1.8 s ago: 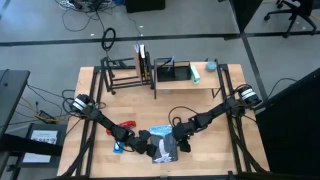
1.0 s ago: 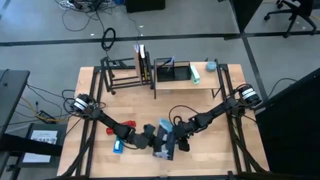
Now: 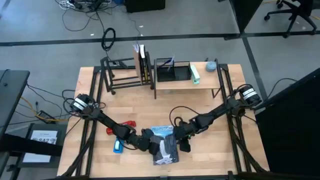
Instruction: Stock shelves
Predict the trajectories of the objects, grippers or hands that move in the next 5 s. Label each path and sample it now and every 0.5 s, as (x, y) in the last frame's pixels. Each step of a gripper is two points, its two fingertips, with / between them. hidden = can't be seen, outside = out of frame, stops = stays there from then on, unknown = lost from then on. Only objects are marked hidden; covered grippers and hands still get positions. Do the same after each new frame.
blue and gray book: (165, 145) (159, 133) (140, 84) (124, 52) (122, 59) (130, 62) (131, 68) (133, 67) (138, 66) (143, 65) (145, 64)
left gripper: (160, 147)/(159, 149) (155, 137)/(154, 140) (138, 98)/(139, 101) (124, 64)/(126, 65) (121, 66)/(124, 66) (128, 67)/(130, 66) (130, 69)/(133, 68) (132, 68)/(135, 67) (137, 70)/(139, 69) (141, 71)/(144, 71) (144, 71)/(147, 71)
right gripper: (171, 138)/(173, 141) (173, 136)/(176, 143) (174, 135)/(177, 143) stops

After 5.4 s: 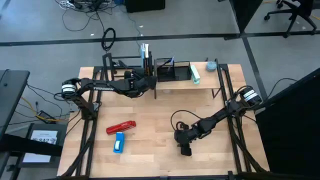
red stapler: (121, 127) (121, 127) (121, 127) (121, 127) (121, 127) (121, 127) (121, 127) (121, 127) (121, 127) (123, 125) (152, 123)
left gripper: (143, 71)/(148, 71) (141, 71)/(148, 70) (139, 69)/(150, 69) (145, 65)/(156, 71) (151, 86)/(160, 97) (138, 128)/(143, 137) (125, 132)/(130, 140) (125, 132)/(130, 139) (127, 128)/(133, 136) (129, 127)/(134, 135) (133, 123)/(138, 130)
right gripper: (175, 138)/(178, 146) (175, 138)/(178, 146) (175, 138)/(178, 146) (175, 138)/(178, 146) (175, 139)/(177, 147) (166, 140)/(167, 146) (147, 131)/(149, 139) (129, 120)/(131, 130) (126, 122)/(130, 129) (128, 120)/(130, 127) (156, 119)/(157, 126)

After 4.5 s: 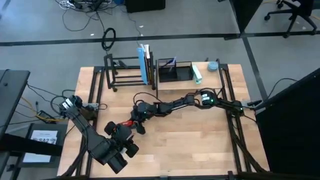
red stapler: (123, 125) (152, 123) (185, 111) (191, 100) (181, 96) (175, 92) stops
blue tape dispenser: hidden (119, 143) hidden hidden hidden hidden (119, 143) (119, 143) (122, 142) (127, 142) (134, 141)
left gripper: (129, 127)/(134, 135) (133, 123)/(138, 130) (137, 119)/(142, 125) (139, 117)/(144, 123) (139, 117)/(145, 123) (140, 118)/(145, 123) (136, 124)/(142, 129) (121, 138)/(130, 142) (117, 144)/(126, 147) (123, 142)/(131, 145) (130, 140)/(136, 143)
right gripper: (128, 120)/(130, 127) (156, 119)/(157, 126) (189, 109)/(186, 113) (195, 100)/(189, 103) (184, 96)/(178, 98) (179, 93)/(171, 94) (181, 102)/(170, 107) (171, 113)/(165, 122) (165, 118)/(161, 127) (164, 119)/(162, 130) (164, 122)/(163, 132)

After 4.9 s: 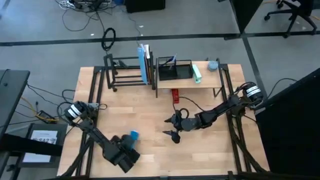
blue tape dispenser: (131, 141) (143, 139) (154, 137) (167, 130) (188, 102) (209, 75) (212, 67) (206, 72) (203, 75) stops
left gripper: (127, 141)/(134, 143) (139, 137)/(144, 141) (151, 134)/(153, 140) (161, 132)/(161, 139) (162, 130)/(163, 139) (163, 129)/(166, 139) (163, 129)/(167, 139) stops
right gripper: (164, 121)/(162, 132) (164, 124)/(163, 134) (164, 128)/(164, 136) (169, 126)/(169, 133) (191, 101)/(189, 108) (214, 76)/(209, 82) (216, 67)/(212, 73) (210, 69)/(205, 76) (206, 78)/(199, 86) (201, 98)/(193, 106) (201, 108)/(191, 114)

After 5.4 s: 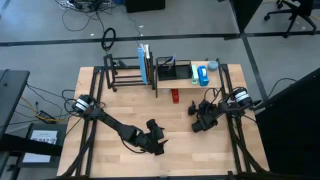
blue tape dispenser: (203, 75) (203, 75) (202, 74) (202, 74) (202, 74) (202, 74) (203, 74) (204, 73) (205, 73) (206, 91) (208, 118)
right gripper: (205, 98)/(193, 100) (201, 94)/(190, 97) (201, 96)/(189, 99) (199, 105)/(190, 112) (197, 106)/(193, 116) (213, 77)/(207, 81) (210, 79)/(201, 84) (210, 76)/(203, 81) (211, 73)/(205, 78) (213, 90)/(209, 96) (214, 117)/(210, 123)

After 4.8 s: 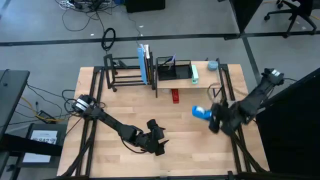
blue tape dispenser: (203, 114) (214, 125) (221, 130) stops
light blue round container: (213, 66) (213, 66) (213, 66) (213, 66) (213, 66) (213, 66) (213, 66) (213, 66) (213, 66) (208, 108) (206, 141)
right gripper: (210, 112)/(207, 119) (219, 124)/(215, 130) (225, 129)/(220, 134) (219, 119)/(214, 127) (210, 99)/(204, 109) (208, 65)/(203, 74) (207, 60)/(209, 70) (209, 61)/(214, 71) (210, 62)/(214, 69) (205, 104)/(209, 113) (205, 140)/(210, 149)

